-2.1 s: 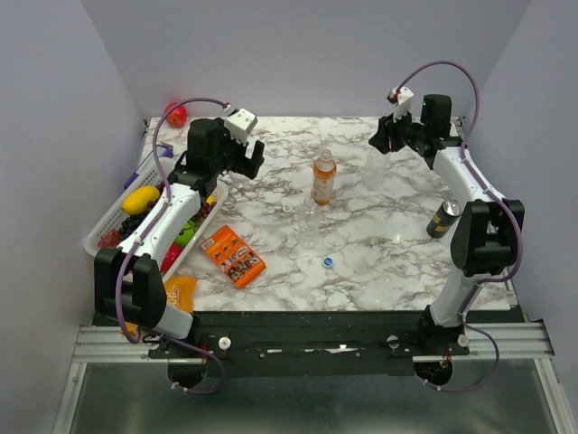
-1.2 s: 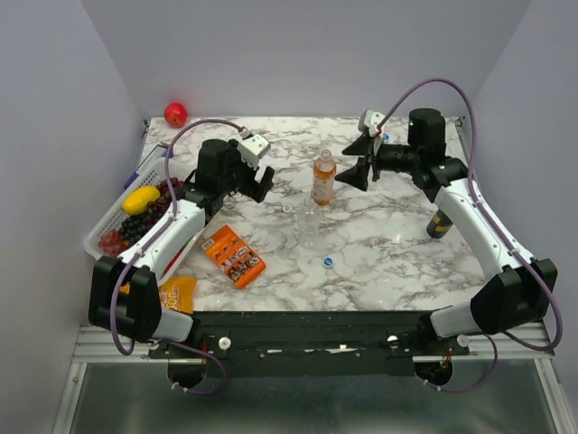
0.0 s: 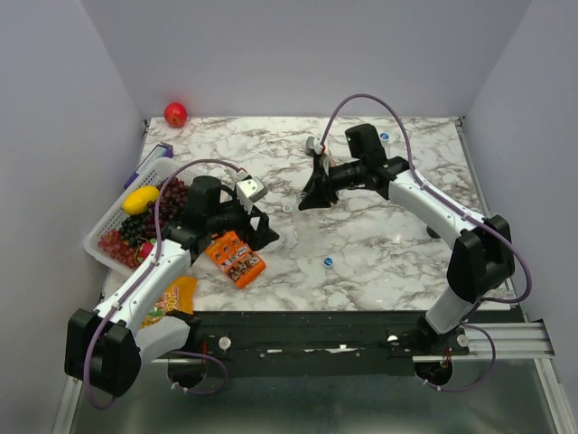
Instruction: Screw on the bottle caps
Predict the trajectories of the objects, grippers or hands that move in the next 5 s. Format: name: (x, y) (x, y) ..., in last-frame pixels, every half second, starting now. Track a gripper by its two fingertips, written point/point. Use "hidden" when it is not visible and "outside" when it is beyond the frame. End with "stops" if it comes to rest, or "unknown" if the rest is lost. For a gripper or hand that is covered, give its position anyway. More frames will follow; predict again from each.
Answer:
clear plastic bottle: (309, 223) (297, 205) (293, 202) (274, 193) (254, 184) (242, 186) (242, 186) (253, 198) (284, 233) (292, 241) (295, 247)
blue bottle cap: (328, 262) (328, 262) (328, 262) (328, 262) (328, 262) hidden hidden (318, 263) hidden (315, 220) (314, 230)
robot's left gripper: (264, 213)/(279, 234) (288, 216)/(299, 238) (296, 217)/(304, 233) (282, 206)/(290, 220) (258, 195)/(269, 207) (247, 199)/(259, 210) (247, 199)/(259, 210) (251, 203)/(262, 214) (292, 245)/(294, 263) (299, 245)/(300, 263) (303, 251)/(303, 269)
robot's right gripper: (299, 205)/(299, 198) (291, 186)/(292, 181) (289, 182)/(289, 178) (318, 195)/(321, 175) (335, 264)/(331, 245) (331, 269)/(326, 252) (328, 274)/(322, 258) (329, 264)/(326, 255) (320, 216)/(318, 205) (311, 232)/(307, 221) (310, 237)/(306, 226)

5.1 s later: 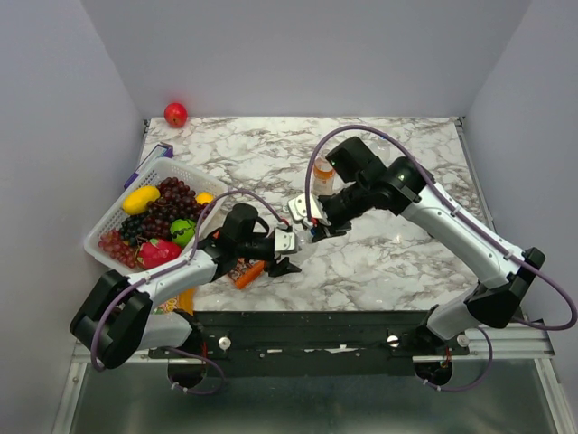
clear plastic bottle: (295, 248) (294, 244) (291, 239) (287, 236) (286, 233) (286, 232) (288, 229) (288, 226) (286, 223) (284, 219) (284, 217)
blue bottle cap: (313, 232) hidden hidden hidden hidden hidden (302, 207) hidden hidden (295, 190) hidden
robot's left gripper: (303, 251)/(303, 270) (300, 244)/(302, 263) (294, 239)/(299, 256) (290, 238)/(296, 255) (290, 234)/(297, 250) (290, 233)/(297, 250) (297, 234)/(302, 251) (296, 232)/(301, 249) (286, 222)/(293, 237) (287, 225)/(293, 241) (290, 225)/(295, 242)
robot's right gripper: (312, 239)/(307, 228) (313, 236)/(309, 226) (307, 228)/(305, 218) (298, 223)/(298, 214) (295, 226)/(297, 212) (307, 237)/(308, 205) (301, 228)/(299, 191) (301, 234)/(294, 197) (314, 241)/(309, 205) (298, 216)/(296, 177) (291, 222)/(285, 184)

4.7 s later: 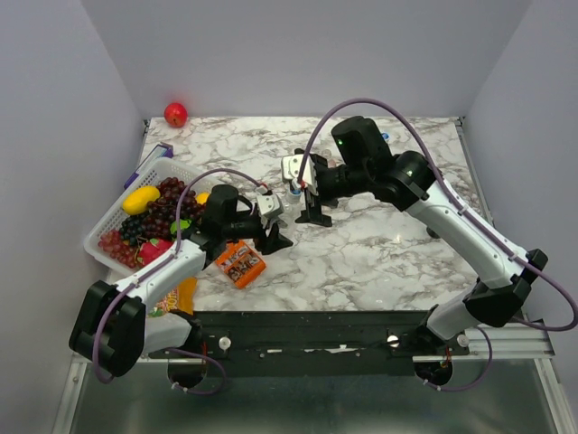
blue bottle cap: (295, 190) hidden (282, 171) (289, 181) hidden hidden (306, 215) (307, 215) (309, 215) (309, 215) hidden
robot's left gripper: (289, 227)/(294, 242) (290, 225)/(295, 241) (289, 219)/(295, 233) (284, 217)/(290, 232) (288, 224)/(292, 241) (289, 221)/(294, 237) (284, 227)/(288, 244) (281, 230)/(282, 249) (282, 227)/(284, 246) (283, 226)/(284, 245) (281, 221)/(284, 240)
robot's right gripper: (295, 220)/(291, 181) (293, 225)/(286, 188) (305, 227)/(301, 191) (306, 217)/(306, 180) (294, 217)/(288, 179) (298, 221)/(292, 185) (315, 219)/(315, 185) (318, 231)/(308, 200) (312, 233)/(302, 207) (308, 226)/(302, 210) (304, 220)/(301, 208)

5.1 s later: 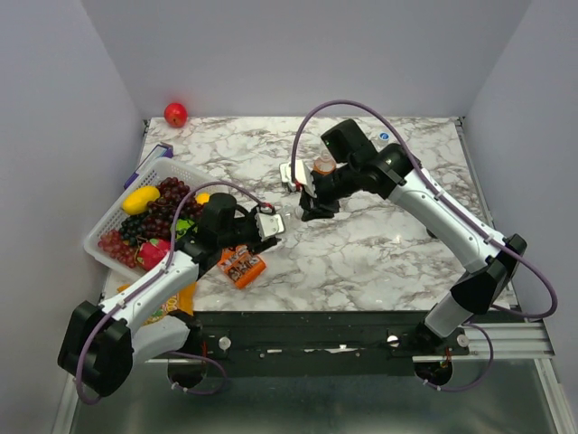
clear plastic bottle: (283, 224) (282, 217) (293, 218) (316, 217) (342, 209) (352, 208) (369, 196) (381, 185) stops
robot's left gripper: (277, 219)/(282, 237) (271, 209)/(280, 225) (266, 203)/(277, 219) (282, 216)/(292, 246) (332, 195)/(339, 225) (348, 201)/(355, 228) (331, 200)/(343, 225) (303, 203)/(317, 227) (295, 206)/(310, 228) (292, 203)/(307, 224) (292, 203)/(307, 224)
robot's right gripper: (302, 219)/(300, 208) (300, 212)/(300, 202) (299, 207)/(301, 198) (360, 213)/(361, 203) (360, 197)/(360, 186) (349, 205)/(349, 194) (377, 184)/(380, 175) (379, 167)/(383, 160) (379, 165)/(383, 159) (377, 170)/(380, 164) (377, 170)/(381, 164)

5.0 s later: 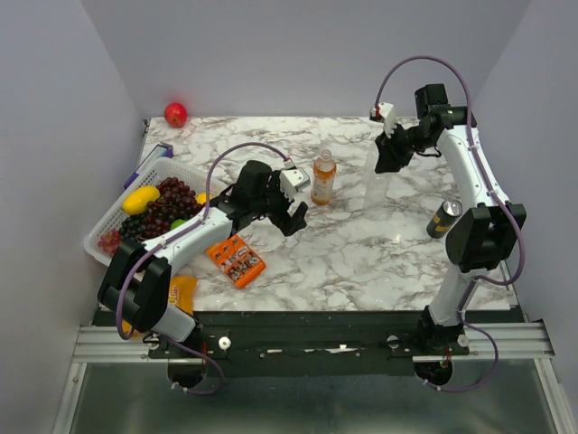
orange drink bottle: (323, 178) (323, 178) (323, 178) (323, 178) (323, 178) (323, 178) (324, 177) (313, 176) (308, 179) (307, 185) (295, 188)
robot's left gripper: (292, 203)/(307, 224) (292, 203)/(307, 224) (292, 202)/(307, 223) (293, 202)/(308, 223) (292, 202)/(308, 223) (279, 196)/(296, 215) (268, 188)/(286, 207) (281, 185)/(297, 206) (300, 182)/(313, 203) (308, 192)/(317, 213) (301, 197)/(307, 209)
robot's right gripper: (377, 170)/(381, 164) (378, 174)/(383, 166) (378, 173)/(384, 164) (376, 171)/(382, 160) (373, 170)/(379, 159) (335, 165)/(343, 144) (316, 158)/(325, 142) (312, 150)/(315, 144) (307, 152)/(309, 145) (308, 155)/(310, 148) (306, 155)/(310, 141)

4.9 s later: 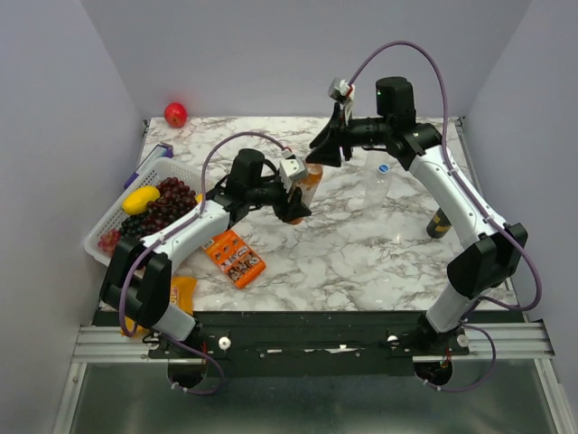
orange drink bottle: (305, 191) (229, 167) (200, 173) (200, 173) (200, 174) (206, 175) (261, 214) (287, 236) (292, 243) (291, 246) (289, 247)
robot's left gripper: (306, 198)/(311, 211) (238, 177)/(249, 186) (210, 182)/(223, 187) (209, 184)/(222, 188) (210, 184)/(223, 189) (216, 186)/(228, 192) (268, 226)/(274, 239) (294, 243)/(296, 258) (297, 250)/(299, 265) (296, 250)/(298, 265) (293, 253)/(295, 269)
robot's right gripper: (306, 159)/(309, 146) (294, 161)/(301, 146) (290, 204)/(293, 187) (284, 214)/(285, 196) (286, 214)/(286, 199) (286, 211)/(287, 203) (312, 196)/(312, 186) (319, 221)/(316, 210) (314, 218)/(311, 206) (304, 235)/(300, 224) (301, 236)/(297, 225)

